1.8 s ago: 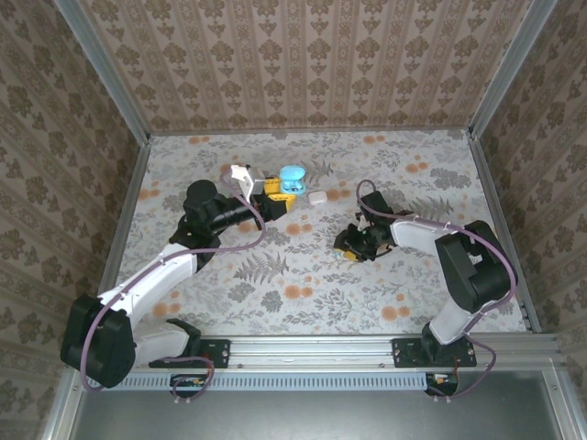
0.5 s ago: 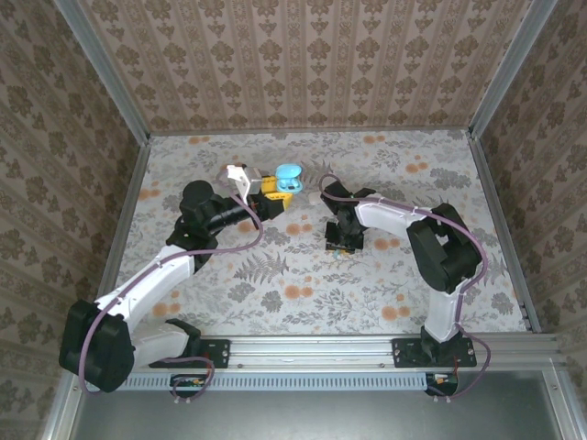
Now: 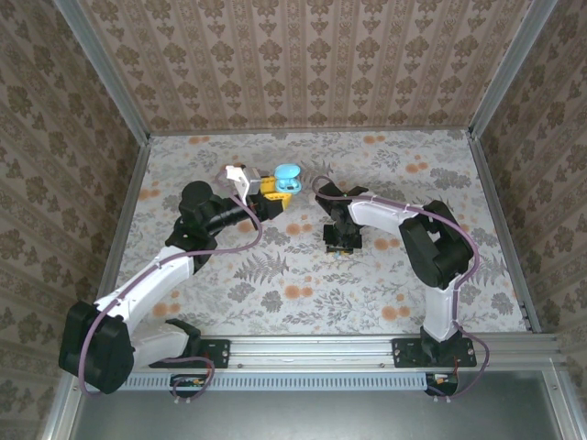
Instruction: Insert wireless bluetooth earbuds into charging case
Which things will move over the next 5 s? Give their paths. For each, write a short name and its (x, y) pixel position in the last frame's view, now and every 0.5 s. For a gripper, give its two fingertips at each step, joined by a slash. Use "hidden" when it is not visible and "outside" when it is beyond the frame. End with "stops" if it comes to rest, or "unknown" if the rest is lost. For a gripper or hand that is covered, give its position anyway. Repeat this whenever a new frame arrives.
blue earbud charging case: (288, 179) (287, 178) (292, 180) (302, 181) (303, 182) (303, 182) (304, 182) (303, 182) (303, 182) (305, 183) (307, 185)
small blue earbud: (336, 254) hidden (326, 199) (309, 186) hidden hidden hidden hidden hidden hidden hidden
robot's left gripper: (284, 183)/(289, 191) (283, 183)/(289, 191) (288, 184)/(293, 192) (298, 186)/(303, 194) stops
robot's right gripper: (332, 251)/(339, 252) (332, 244)/(338, 245) (324, 189)/(326, 192) (309, 179)/(311, 181) (301, 178)/(304, 180) (295, 179)/(298, 181) (295, 181)/(299, 182) (294, 179)/(299, 180) (294, 179)/(299, 180) (296, 179)/(304, 181) (306, 173)/(313, 174)

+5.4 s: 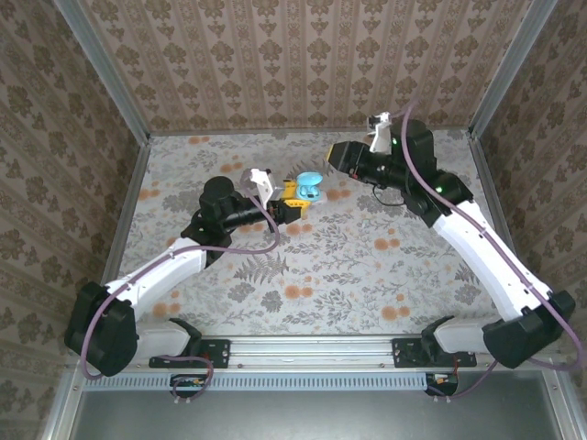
blue earbud charging case: (309, 186) (309, 188) (309, 188) (307, 182) (307, 181) (313, 199) (314, 213) (309, 217) stops
robot's left gripper: (304, 189)/(309, 199) (305, 190)/(309, 199) (305, 187)/(309, 196) (304, 178)/(309, 187) (303, 176)/(308, 186) (281, 175)/(299, 195) (246, 170)/(267, 180) (243, 175)/(264, 181) (233, 179)/(255, 181) (210, 195)/(233, 194) (208, 191)/(230, 192)
robot's right gripper: (327, 151)/(337, 155) (310, 162)/(319, 166) (314, 178)/(323, 184) (305, 174)/(309, 184) (307, 174)/(308, 179) (320, 184)/(324, 189) (308, 210)/(313, 215) (308, 210)/(316, 215) (316, 215)/(329, 221) (320, 197)/(337, 202) (331, 205)/(349, 210)

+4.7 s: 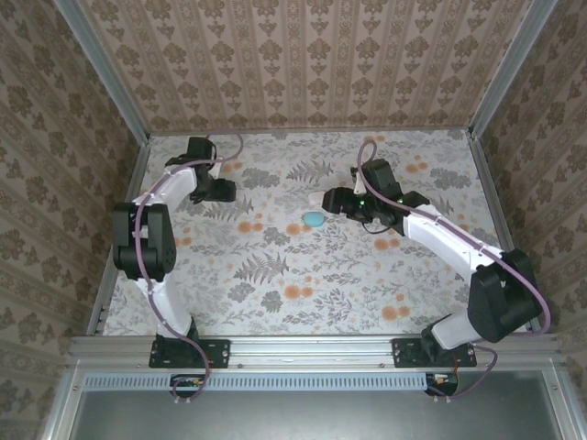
mint green earbud charging case: (225, 198) (225, 198) (225, 198) (233, 199) (253, 201) (271, 201) (279, 194) (279, 194) (286, 188) (300, 177) (306, 167)
robot's left gripper: (206, 195)/(229, 195) (213, 191)/(234, 192) (219, 196)/(233, 197) (229, 202)/(239, 203) (256, 220)/(265, 215) (270, 203)/(274, 194) (278, 197)/(281, 187) (279, 196)/(282, 185) (272, 195)/(281, 176) (245, 170)/(268, 180) (276, 163)/(288, 186)
robot's right gripper: (325, 201)/(342, 206) (333, 206)/(351, 211) (333, 208)/(351, 214) (335, 211)/(354, 217) (335, 216)/(352, 221) (297, 219)/(313, 213) (276, 201)/(291, 194) (274, 192)/(283, 189) (282, 191)/(287, 190) (310, 173)/(311, 177) (310, 165)/(309, 171)

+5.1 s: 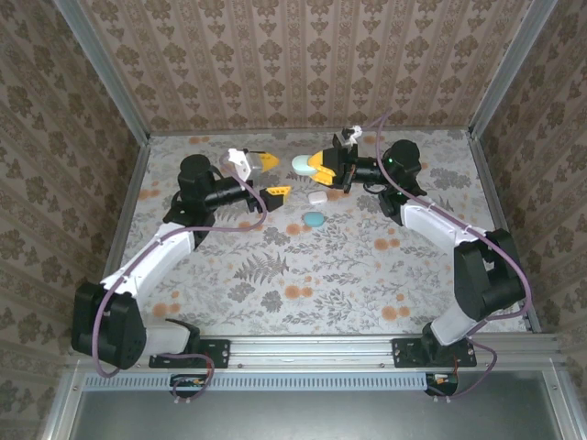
mint green earbud charging case: (305, 165) (303, 162) (302, 161) (302, 160) (300, 162) (299, 160) (299, 159) (305, 173) (310, 184) (313, 189) (315, 194)
robot's left gripper: (280, 161)/(291, 185) (299, 155)/(306, 177) (304, 154)/(308, 169) (305, 154)/(309, 169) (307, 155)/(311, 172) (302, 152)/(307, 171) (302, 155)/(306, 168) (304, 165)/(307, 176) (312, 184)/(314, 195) (315, 189)/(317, 201) (314, 192)/(317, 204)
robot's right gripper: (309, 163)/(308, 169) (308, 161)/(306, 167) (307, 160)/(305, 166) (307, 159)/(305, 166) (306, 161)/(303, 167) (306, 159)/(303, 165) (306, 158)/(303, 164) (316, 159)/(316, 174) (321, 200)/(334, 189) (320, 204)/(335, 189) (333, 188)/(348, 181)

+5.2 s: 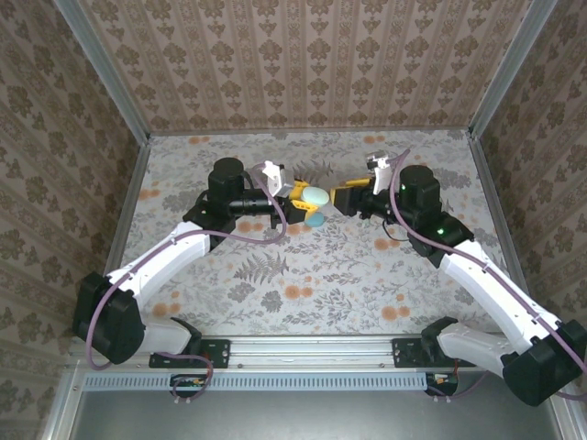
mint green earbud charging case: (315, 196) (313, 192) (312, 189) (311, 185) (310, 181) (310, 178) (310, 178) (311, 179) (311, 181) stops
robot's left gripper: (314, 193)/(317, 204) (312, 188)/(315, 200) (311, 183)/(314, 196) (311, 183)/(314, 195) (309, 175)/(314, 190) (310, 173)/(314, 186) (312, 174)/(315, 185) (311, 177)/(315, 187) (311, 178)/(314, 188) (311, 183)/(314, 194) (308, 186)/(312, 195)
robot's right gripper: (331, 189)/(346, 182) (320, 180)/(329, 182) (315, 182)/(317, 188) (312, 182)/(313, 188) (313, 177)/(311, 181) (314, 174)/(312, 178) (318, 169)/(319, 176) (319, 190)/(332, 186) (318, 190)/(331, 186) (322, 179)/(333, 177) (323, 167)/(336, 166)

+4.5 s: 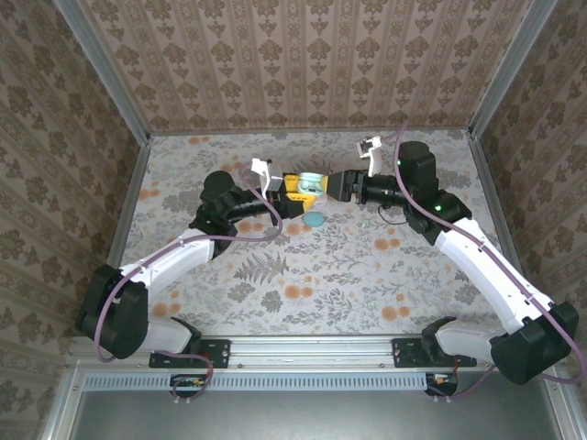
robot's right gripper: (322, 179)/(333, 177) (323, 167)/(336, 167) (319, 185)/(331, 180) (314, 188)/(325, 183) (314, 173)/(324, 172) (313, 170)/(323, 170) (316, 174)/(326, 173) (317, 174)/(326, 173) (322, 174)/(331, 174) (362, 167)/(372, 173) (364, 207)/(376, 213)

